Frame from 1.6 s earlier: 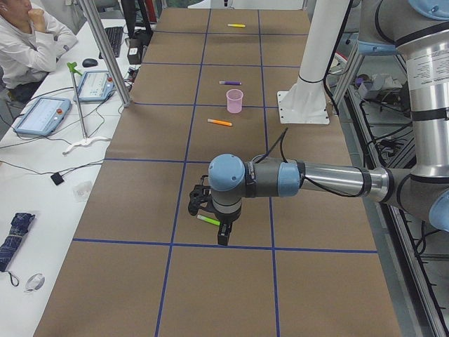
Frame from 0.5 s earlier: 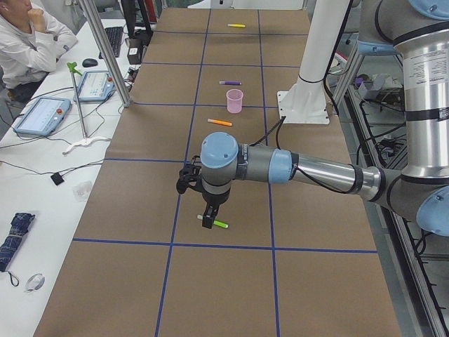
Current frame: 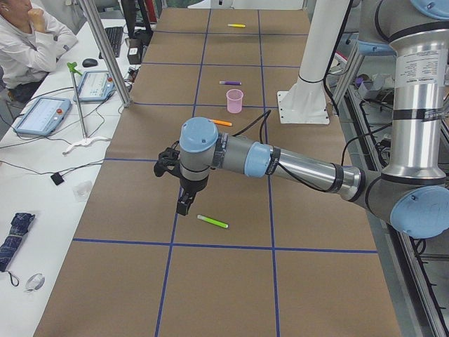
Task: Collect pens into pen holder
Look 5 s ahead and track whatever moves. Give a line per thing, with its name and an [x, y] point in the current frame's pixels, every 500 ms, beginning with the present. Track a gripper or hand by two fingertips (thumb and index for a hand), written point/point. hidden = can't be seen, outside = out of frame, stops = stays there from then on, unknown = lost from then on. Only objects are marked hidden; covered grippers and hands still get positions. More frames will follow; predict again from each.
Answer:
yellow pen: [236, 25] [236, 25] [236, 25] [236, 25] [236, 25] [236, 25] [236, 25] [235, 25] [221, 22] [211, 29] [205, 43]
robot's left gripper: [185, 212]/[197, 190] [181, 209]/[194, 187] [179, 206]/[193, 185] [178, 205]/[192, 184] [178, 206]/[192, 184] [178, 206]/[192, 184] [178, 205]/[191, 184] [178, 205]/[191, 183] [177, 203]/[191, 182] [173, 192]/[190, 173] [174, 190]/[191, 172]
robot's right gripper: [220, 6]/outside [225, 12]/[224, 6] [230, 20]/[230, 15] [233, 24]/[234, 20] [234, 26]/[234, 23] [233, 28]/[233, 24] [234, 27]/[234, 25] [233, 27]/[233, 26] [220, 23]/[219, 22] [206, 29]/[205, 28] [204, 45]/[202, 45]

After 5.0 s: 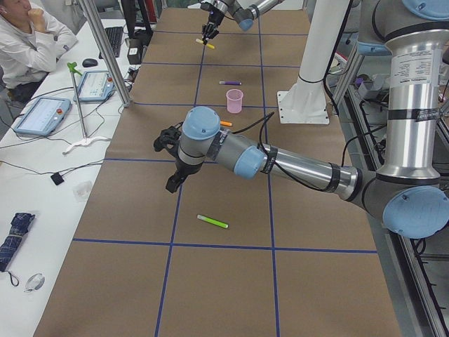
yellow pen: [205, 44] [215, 60] [226, 76] [231, 88] [234, 98] stops
person's hand: [29, 15]/[31, 10] [30, 16]/[31, 10] [31, 16]/[32, 10] [31, 16]/[32, 10] [31, 16]/[32, 10] [26, 17]/[26, 11] [19, 19]/[17, 12] [14, 20]/[11, 13] [12, 20]/[9, 14] [11, 20]/[8, 13] [11, 19]/[6, 11]
robot's left gripper: [174, 190]/[191, 172] [174, 192]/[191, 173] [175, 192]/[191, 174] [175, 193]/[191, 174] [175, 193]/[191, 174] [177, 205]/[192, 185] [184, 211]/[194, 189] [192, 214]/[201, 194] [197, 224]/[204, 206] [202, 222]/[207, 211] [205, 221]/[209, 212]
robot's right gripper: [204, 46]/[202, 45] [218, 69]/[216, 68] [230, 81]/[228, 80] [229, 87]/[226, 86] [235, 92]/[228, 89] [231, 88]/[222, 84] [206, 68]/[202, 63] [196, 38]/[194, 31] [201, 17]/[198, 10] stops

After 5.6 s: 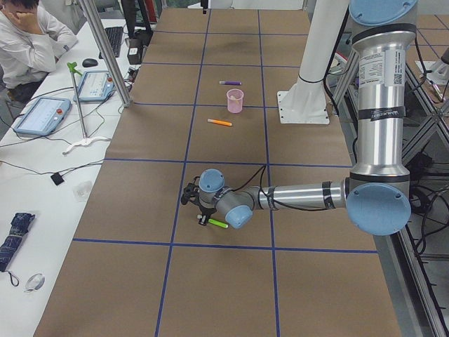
green pen: [213, 222] [213, 222] [213, 222] [213, 222] [213, 222] [209, 205] [207, 193] hidden hidden hidden hidden
robot's left gripper: [205, 223]/[209, 214] [206, 224]/[209, 216] [206, 224]/[209, 217] [207, 223]/[209, 217] [207, 223]/[209, 218] [207, 216]/[208, 213] [195, 171]/[197, 168] [193, 109]/[195, 107] [216, 83]/[218, 81] [226, 80]/[229, 79] [225, 83]/[230, 79]

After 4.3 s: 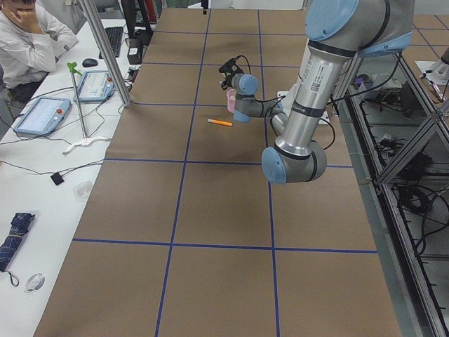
orange pen: [220, 122] [220, 122] [220, 122] [220, 122] [220, 122] [220, 122] [220, 122] [220, 122] [219, 120] [219, 117] [219, 111]
person's hand: [12, 18]/[10, 10] [11, 18]/[8, 10] [11, 18]/[7, 11] [11, 18]/[7, 11] [11, 18]/[8, 12] [12, 18]/[10, 12] [15, 17]/[14, 11] [18, 17]/[18, 10] [21, 16]/[21, 9] [24, 16]/[24, 8] [26, 15]/[26, 8]
robot's left gripper: [226, 80]/[228, 78] [226, 82]/[229, 80] [222, 86]/[233, 77] [213, 98]/[224, 87] [210, 117]/[217, 105] [213, 124]/[217, 112] [216, 125]/[220, 117] [218, 125]/[220, 119] [218, 125]/[220, 121] [218, 125]/[219, 122] [216, 114]/[217, 112]
robot's right gripper: [204, 15]/[202, 8] [204, 15]/[202, 8] [204, 15]/[202, 8] [203, 20]/[202, 14] [204, 28]/[203, 22] stops

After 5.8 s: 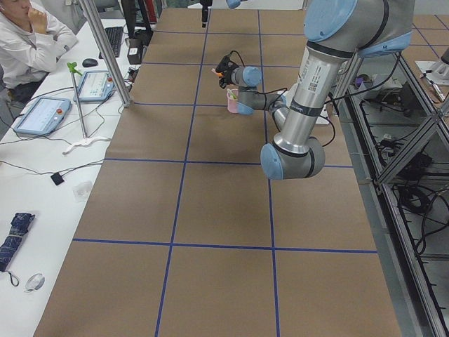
orange pen: [221, 76] [224, 77] [226, 78] [229, 82] [233, 90] [237, 98] stops
robot's left gripper: [220, 78]/[222, 76] [227, 76]/[229, 74] [227, 76]/[229, 75] [226, 82]/[229, 80] [223, 82]/[233, 77] [217, 81]/[230, 73] [205, 93]/[217, 83] [202, 104]/[212, 92] [202, 101]/[211, 88] stops
robot's right gripper: [204, 28]/[203, 23] [203, 28]/[203, 23] [203, 28]/[202, 22] [203, 28]/[202, 23] [203, 28]/[202, 23] [203, 29]/[202, 23] [204, 32]/[204, 26] [209, 41]/[210, 35] [216, 58]/[217, 51] [225, 73]/[226, 65] [229, 82]/[230, 74]

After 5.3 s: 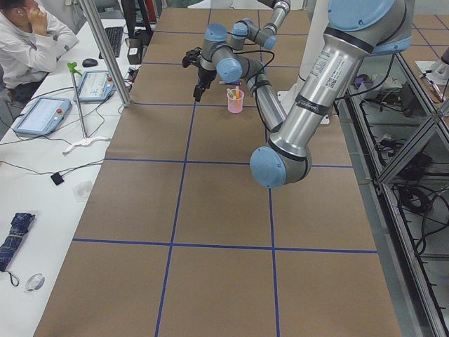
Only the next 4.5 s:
person's hand: [28, 15]/[31, 8] [27, 16]/[28, 9] [25, 16]/[24, 10] stops
robot's right gripper: [229, 84]/[229, 78] [229, 84]/[229, 80] [228, 84]/[228, 81] [227, 85]/[228, 82] [227, 85]/[227, 82] [227, 85]/[227, 82] [227, 85]/[227, 82] [228, 86]/[228, 83] [226, 84]/[226, 82] [215, 75]/[215, 74]

